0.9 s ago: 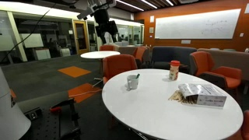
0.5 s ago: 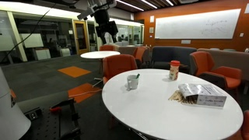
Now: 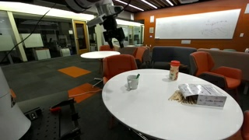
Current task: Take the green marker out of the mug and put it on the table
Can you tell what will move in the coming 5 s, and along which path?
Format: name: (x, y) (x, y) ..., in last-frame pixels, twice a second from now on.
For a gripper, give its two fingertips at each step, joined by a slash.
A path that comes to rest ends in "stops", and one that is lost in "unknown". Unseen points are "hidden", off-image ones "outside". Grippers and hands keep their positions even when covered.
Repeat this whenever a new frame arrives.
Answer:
green marker: (135, 80) (135, 80) (135, 80) (135, 80) (135, 80) (135, 80) (135, 80) (135, 80) (134, 80) (134, 79) (132, 68)
gripper: (122, 48)/(113, 48) (133, 63)/(125, 61) (137, 73)/(130, 71) (136, 75)/(132, 73) (137, 74)/(132, 72) (136, 76)/(133, 74) (136, 78)/(133, 76) (136, 81)/(133, 80) (137, 80)/(135, 79) (136, 78)/(136, 78) (134, 67)/(134, 67)

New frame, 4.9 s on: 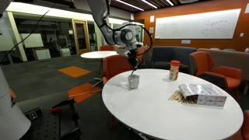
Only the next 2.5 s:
green marker: (134, 70) (128, 65) (121, 71) (116, 80) (116, 84) (117, 87)
gripper: (135, 70)/(135, 70) (129, 64)/(129, 64) (123, 70)/(123, 70) (117, 77)/(117, 77) (116, 80)/(114, 80) (124, 72)/(115, 71)

